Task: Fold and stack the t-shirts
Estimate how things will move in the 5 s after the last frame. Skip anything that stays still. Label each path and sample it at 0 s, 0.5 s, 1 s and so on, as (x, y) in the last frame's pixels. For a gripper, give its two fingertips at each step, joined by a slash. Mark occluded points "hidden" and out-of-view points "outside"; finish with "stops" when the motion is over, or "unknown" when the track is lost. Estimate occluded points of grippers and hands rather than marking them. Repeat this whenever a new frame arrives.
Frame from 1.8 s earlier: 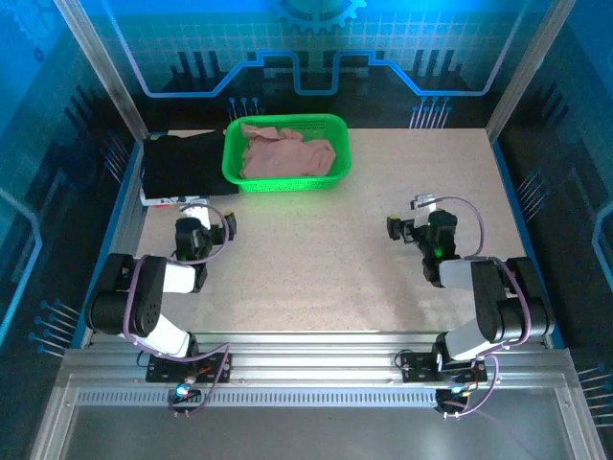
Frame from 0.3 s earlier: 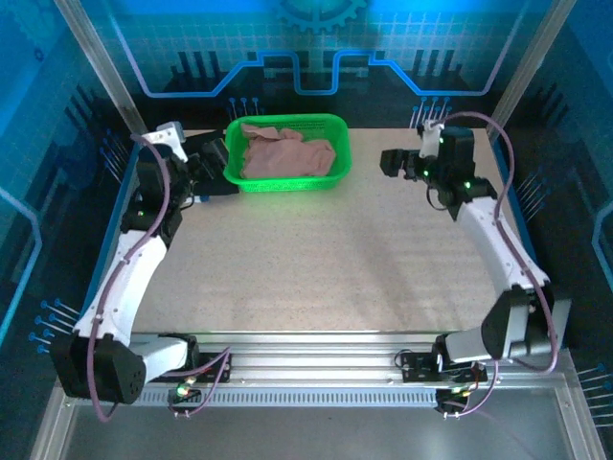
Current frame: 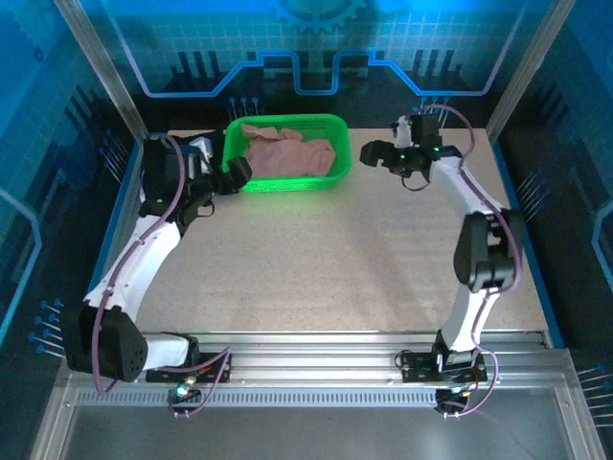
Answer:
green plastic basket: (286, 152) (286, 152) (292, 164) (316, 177) (340, 190) (379, 197) (442, 176) (465, 162) stops
pink t-shirt: (285, 155) (285, 155) (291, 167) (306, 176) (321, 185) (324, 168) (301, 190) (309, 224) (310, 239) (308, 249) (307, 256)
robot's left gripper: (215, 179)/(245, 166) (224, 205)/(252, 193) (223, 181)/(256, 172) (288, 194)/(320, 194) (312, 219)/(324, 221) (318, 148)/(320, 148) (275, 138)/(277, 138) (301, 200)/(302, 199) (255, 205)/(276, 189) (241, 267)/(260, 251) (253, 262)/(268, 250)
robot's right gripper: (362, 157)/(385, 164) (333, 162)/(350, 170) (347, 179)/(350, 181) (376, 230)/(379, 233) (386, 246)/(389, 250) (411, 239)/(412, 244) (452, 223)/(452, 227) (461, 204)/(460, 208) (445, 181)/(449, 213) (355, 238)/(382, 245) (348, 276)/(367, 274)

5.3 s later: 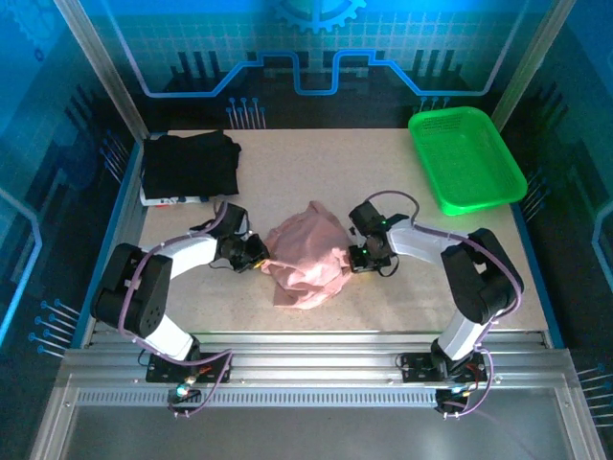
pink t-shirt: (307, 256) (302, 233) (291, 202) (278, 153) (294, 173) (311, 207) (319, 227) (321, 231) (321, 230) (323, 229) (325, 226)
robot's left gripper: (265, 260)/(268, 258) (255, 205)/(255, 204) (226, 163)/(227, 163) (219, 79)/(219, 79) (209, 99)/(210, 99) (281, 177)/(282, 177) (252, 185)/(280, 177) (264, 284)/(291, 270) (251, 293)/(276, 274) (241, 273)/(260, 255) (244, 233)/(266, 218)
robot's right gripper: (356, 268)/(361, 267) (362, 211)/(362, 211) (398, 169)/(398, 169) (384, 115)/(384, 115) (397, 137)/(397, 137) (407, 189)/(407, 190) (385, 184)/(407, 191) (326, 261)/(344, 260) (308, 264)/(310, 264) (293, 263)/(296, 264) (294, 274)/(301, 276)

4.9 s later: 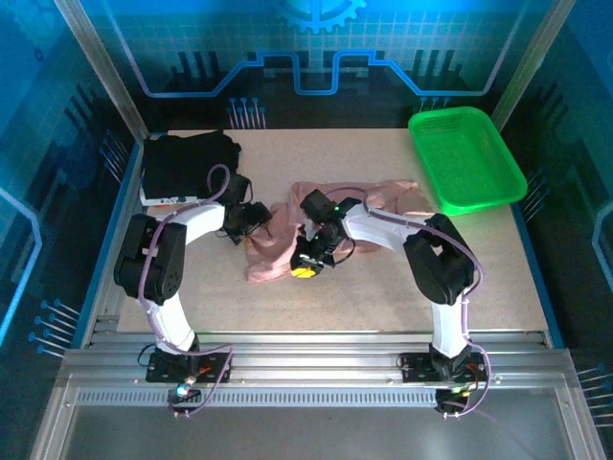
pink t-shirt: (326, 225) (324, 226) (324, 226) (324, 226) (324, 226) (324, 226) (324, 225) (324, 224) (323, 224) (327, 215) (326, 192)
robot's left gripper: (246, 235)/(265, 220) (226, 239)/(250, 217) (240, 302)/(259, 285) (250, 294)/(264, 281) (249, 292)/(261, 282) (252, 288)/(255, 286) (262, 252)/(262, 252) (260, 256)/(261, 256) (252, 263)/(252, 262) (215, 223)/(215, 223) (173, 133)/(173, 133)
robot's right gripper: (294, 273)/(298, 275) (302, 256)/(324, 260) (329, 230)/(354, 234) (329, 236)/(352, 238) (321, 240)/(343, 239) (323, 240)/(345, 239) (320, 235)/(340, 232) (322, 237)/(336, 235) (330, 226)/(330, 226) (372, 173)/(373, 173) (450, 121)/(450, 121)

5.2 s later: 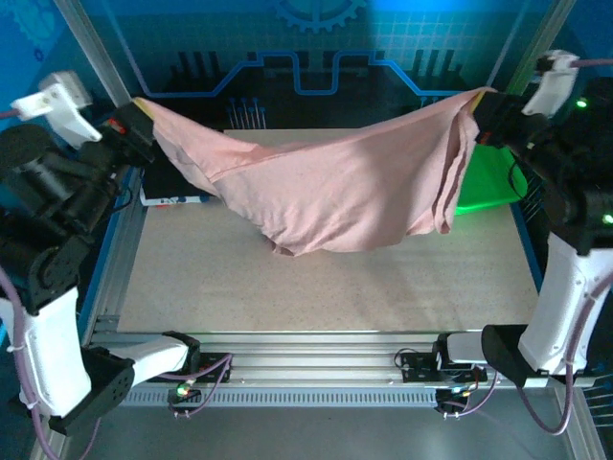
pink t-shirt: (325, 180) (298, 185) (274, 196) (282, 201) (308, 210) (329, 217) stops
robot's left gripper: (142, 103)/(142, 103) (114, 55)/(114, 55) (57, 40)/(57, 40) (126, 11)/(127, 11) (233, 49)/(233, 49) (221, 97)/(250, 82) (223, 246)/(252, 229) (228, 300)/(254, 280) (237, 297)/(256, 279) (243, 290)/(252, 281) (256, 258)/(257, 258)
robot's right gripper: (479, 97)/(480, 97) (487, 99)/(487, 99) (475, 131)/(475, 131) (454, 132)/(454, 132) (417, 108)/(418, 109) (424, 117)/(446, 137) (403, 231)/(430, 248) (420, 261)/(443, 280) (433, 270)/(448, 284) (440, 265)/(441, 267) (441, 262)/(441, 262)

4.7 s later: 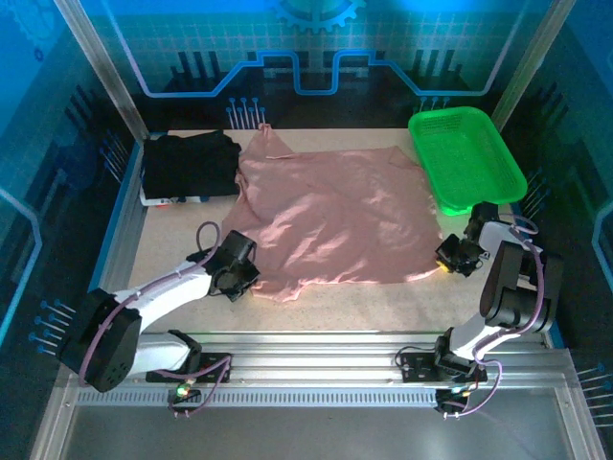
robot's left gripper: (250, 282)/(250, 281) (264, 252)/(264, 251) (290, 229)/(292, 228) (289, 235)/(306, 222) (272, 270)/(288, 258) (307, 256)/(311, 254) (327, 260)/(343, 252) (276, 242)/(289, 232) (278, 245)/(288, 239) (281, 239)/(290, 234) (280, 237)/(290, 232)

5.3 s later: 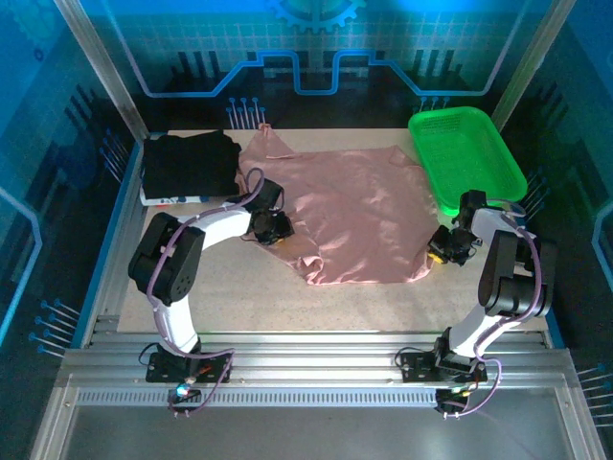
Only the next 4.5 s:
pink t-shirt: (334, 211) (334, 209) (330, 209) (321, 221) (320, 232) (324, 221) (329, 211) (329, 208) stops
robot's left gripper: (283, 237)/(289, 234) (281, 231)/(281, 230) (242, 230)/(242, 230) (205, 304)/(205, 304) (211, 306)/(211, 306) (224, 249)/(224, 249) (227, 218)/(227, 218) (234, 201)/(234, 201) (231, 197)/(231, 197) (234, 191)/(235, 191)
robot's right gripper: (432, 257)/(433, 257) (433, 254)/(433, 254) (439, 228)/(439, 228) (440, 262)/(441, 262) (438, 272)/(438, 272) (442, 247)/(442, 247) (444, 231)/(444, 231) (441, 224)/(441, 224) (440, 217)/(440, 217) (437, 213)/(437, 213)

